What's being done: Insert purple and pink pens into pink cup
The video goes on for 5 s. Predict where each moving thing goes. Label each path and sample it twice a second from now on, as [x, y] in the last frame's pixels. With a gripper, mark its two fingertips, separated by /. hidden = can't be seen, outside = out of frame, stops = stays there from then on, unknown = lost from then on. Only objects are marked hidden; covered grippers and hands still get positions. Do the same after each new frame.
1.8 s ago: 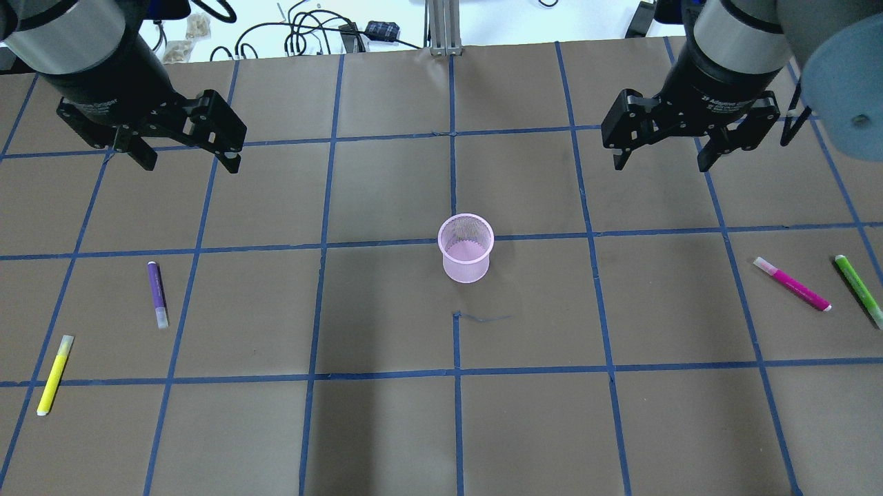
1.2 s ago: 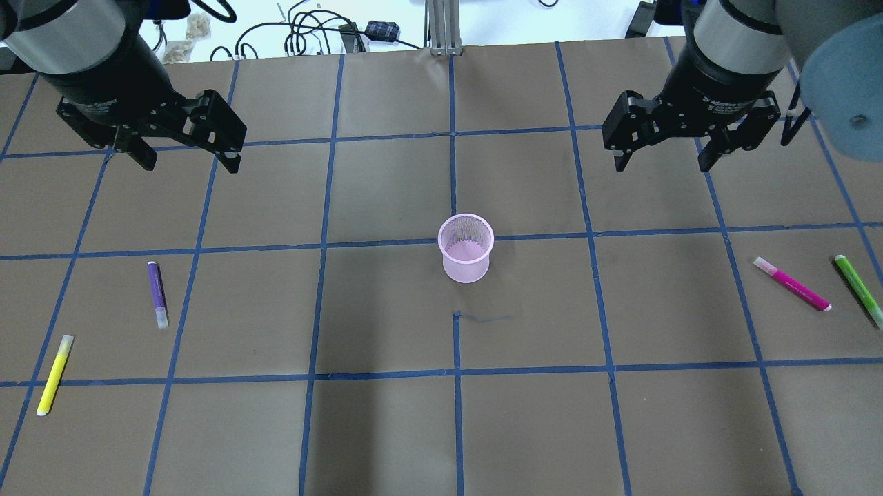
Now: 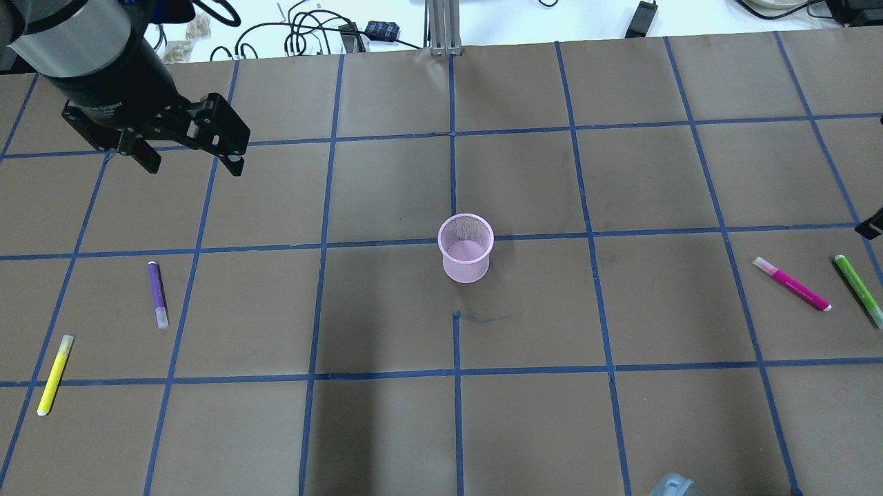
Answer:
pink pen: [792, 284] [792, 284] [792, 284] [792, 284] [792, 284] [792, 284] [789, 277] [773, 240] [757, 202] hidden hidden
robot's left gripper: [162, 168]/[238, 170] [166, 204]/[238, 204] [125, 243]/[188, 231] [123, 256]/[176, 245] [124, 272]/[173, 258] [123, 289]/[171, 272] [124, 292]/[171, 274] [141, 288]/[164, 279] [147, 288]/[165, 281] [151, 285]/[162, 281] [147, 276]/[156, 273]
robot's right gripper: [865, 231]/outside [851, 294]/[871, 248] [843, 318]/[860, 275] [834, 323]/[850, 281] [823, 324]/[838, 284] [819, 324]/[831, 290] [820, 317]/[826, 300] [827, 294]/[829, 286] [806, 209]/[806, 200] [721, 156]/[720, 147] [638, 156]/[636, 146]

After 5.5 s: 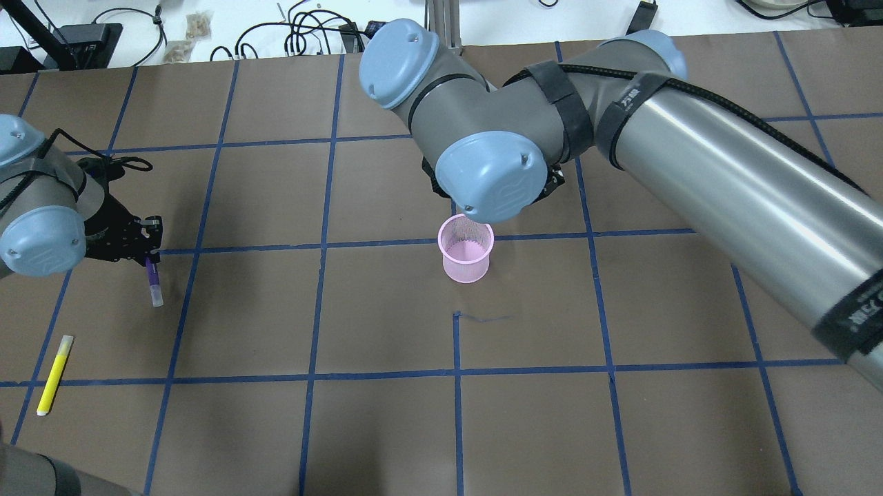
purple pen: [153, 274] [164, 266] [172, 259] [172, 253] [174, 246] [184, 236] [253, 216] hidden hidden hidden hidden
robot's left gripper: [148, 262]/[157, 259] [161, 251]/[170, 248] [169, 244]/[178, 242] [169, 237]/[178, 234] [168, 228]/[177, 226] [174, 219]/[184, 216] [244, 191]/[254, 189] [345, 172]/[356, 170] [413, 177]/[425, 175] [421, 167]/[432, 164] [437, 175]/[447, 172]
robot's right gripper: [561, 180]/[558, 171] [532, 206]/[529, 197] [523, 216]/[520, 207] [519, 225]/[518, 216] [511, 233]/[508, 214] [525, 223]/[522, 168] [618, 167]/[658, 118] [636, 159]/[705, 145] [605, 174]/[673, 175] [620, 170]/[692, 171] [638, 168]/[714, 166]

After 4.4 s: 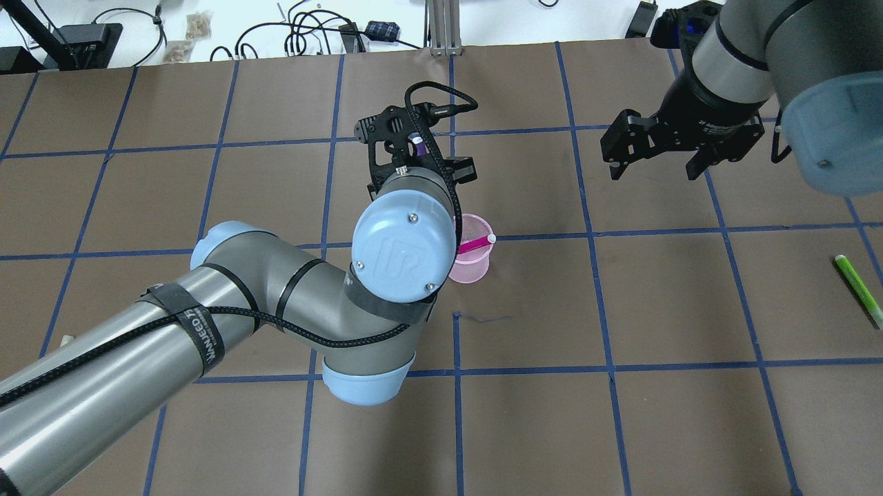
robot's left gripper: [421, 168]/[432, 165] [434, 173]/[445, 170] [446, 185]/[456, 182] [449, 195]/[459, 192] [444, 209]/[454, 206] [436, 214]/[463, 208] [420, 206]/[473, 194] [395, 178]/[449, 168] [326, 155]/[383, 147] [251, 149]/[316, 141] [223, 165]/[295, 163]
robot's right gripper: [617, 172]/[688, 173] [637, 166]/[713, 165] [638, 169]/[714, 167] [637, 175]/[714, 172] [635, 175]/[711, 173] [637, 175]/[713, 172] [633, 176]/[710, 174] [630, 176]/[706, 173] stops

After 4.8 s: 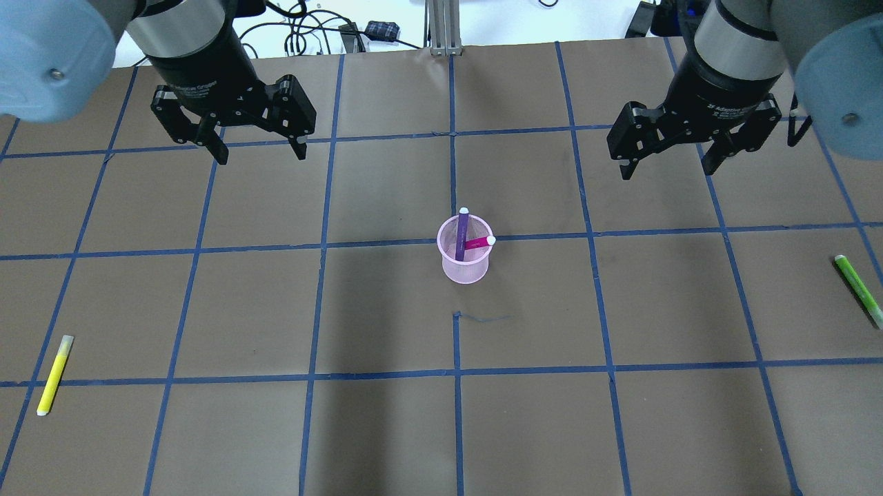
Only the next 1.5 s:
robot's left gripper: [231, 158]/[302, 153] [215, 157]/[285, 159] stops

